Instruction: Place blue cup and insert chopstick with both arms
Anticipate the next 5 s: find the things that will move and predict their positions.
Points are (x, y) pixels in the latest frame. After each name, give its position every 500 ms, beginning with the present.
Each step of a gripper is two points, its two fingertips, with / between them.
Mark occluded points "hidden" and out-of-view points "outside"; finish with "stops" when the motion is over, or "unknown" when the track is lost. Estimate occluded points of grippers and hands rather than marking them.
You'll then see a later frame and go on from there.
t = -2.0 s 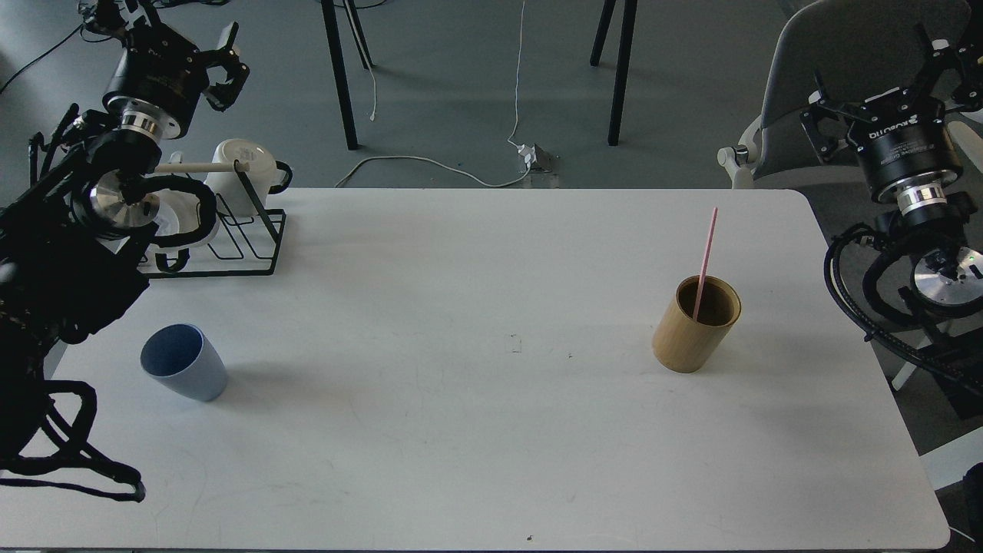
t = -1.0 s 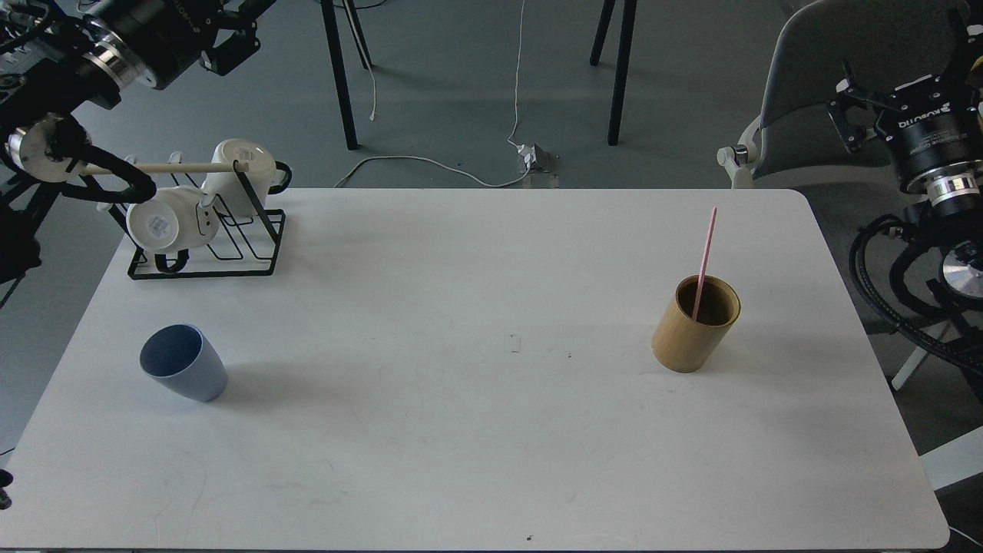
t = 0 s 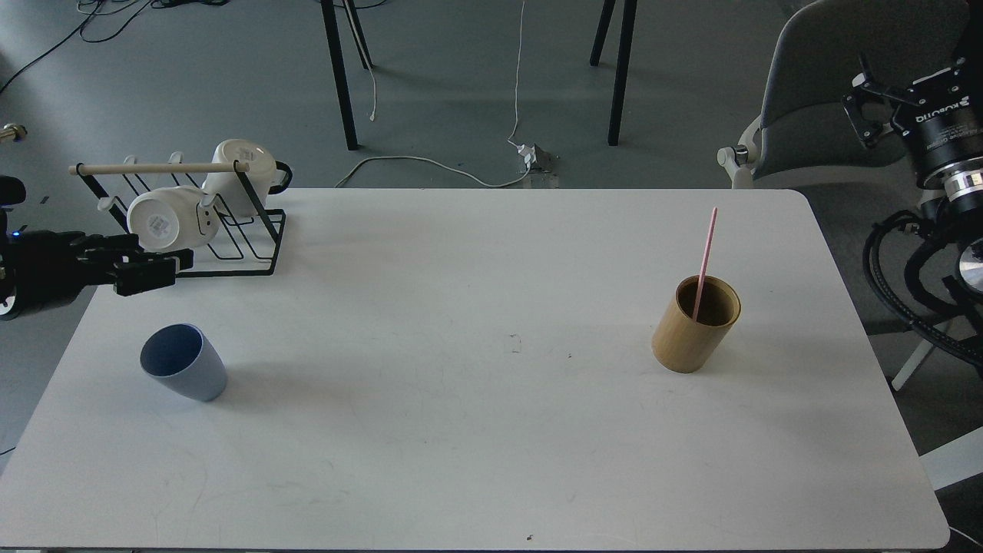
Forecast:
blue cup: (184, 363) (185, 363) (189, 362) (215, 345) (273, 279) (407, 298) (474, 328) (459, 339) stops
robot's left gripper: (174, 259)/(122, 247) (161, 325)/(117, 317) (162, 341)/(147, 339) (169, 331)/(168, 331) (231, 254)/(230, 254) (381, 262)/(380, 261) (455, 293)/(454, 291) (442, 312)/(440, 310) (445, 311)/(436, 300) (506, 171)/(460, 177) outside/(380, 67)
robot's right gripper: outside/(868, 44) (962, 4)/(864, 49) outside/(864, 43) outside/(865, 45) outside/(899, 37) outside/(953, 32) outside/(958, 78) outside/(954, 79) outside/(954, 79) outside/(967, 59) outside/(889, 42)

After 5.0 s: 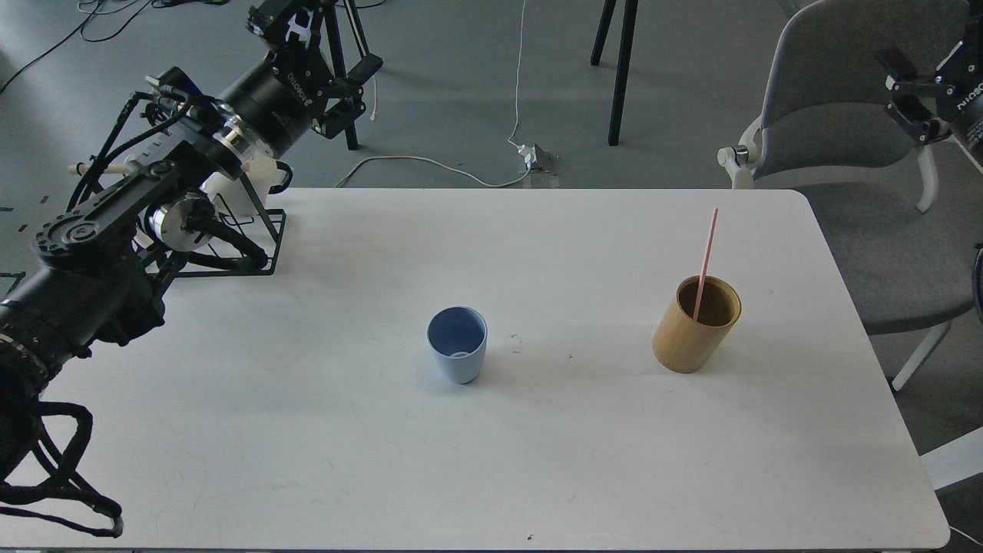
pink chopstick: (702, 283) (702, 283) (702, 283) (701, 283) (706, 276) (723, 254) (687, 89) (491, 199) (472, 249) (456, 300) (448, 301)
robot's left gripper: outside/(377, 65) (186, 33)/(258, 83) (216, 45)/(285, 92) (214, 44)/(282, 92) (216, 43)/(284, 91) (202, 41)/(271, 89) (181, 35)/(252, 85) (171, 32)/(244, 81) (164, 30)/(238, 80) stops
robot's right gripper: outside/(886, 42) (767, 118)/(807, 139) (712, 234)/(755, 229) (676, 253)/(696, 250) (691, 254)/(693, 253) (720, 220)/(720, 220) (705, 30)/(705, 30) (483, 162)/(484, 162) (457, 211)/(457, 211) (444, 245)/(456, 241) (443, 155)/(492, 152)

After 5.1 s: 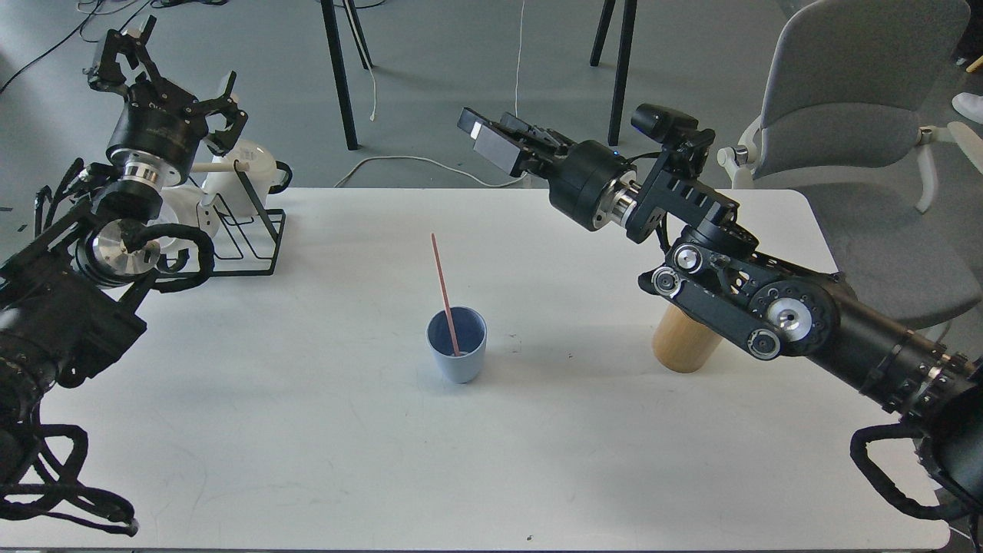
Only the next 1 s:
robot's right gripper: (459, 115)/(506, 121) outside/(643, 40) outside/(744, 43)

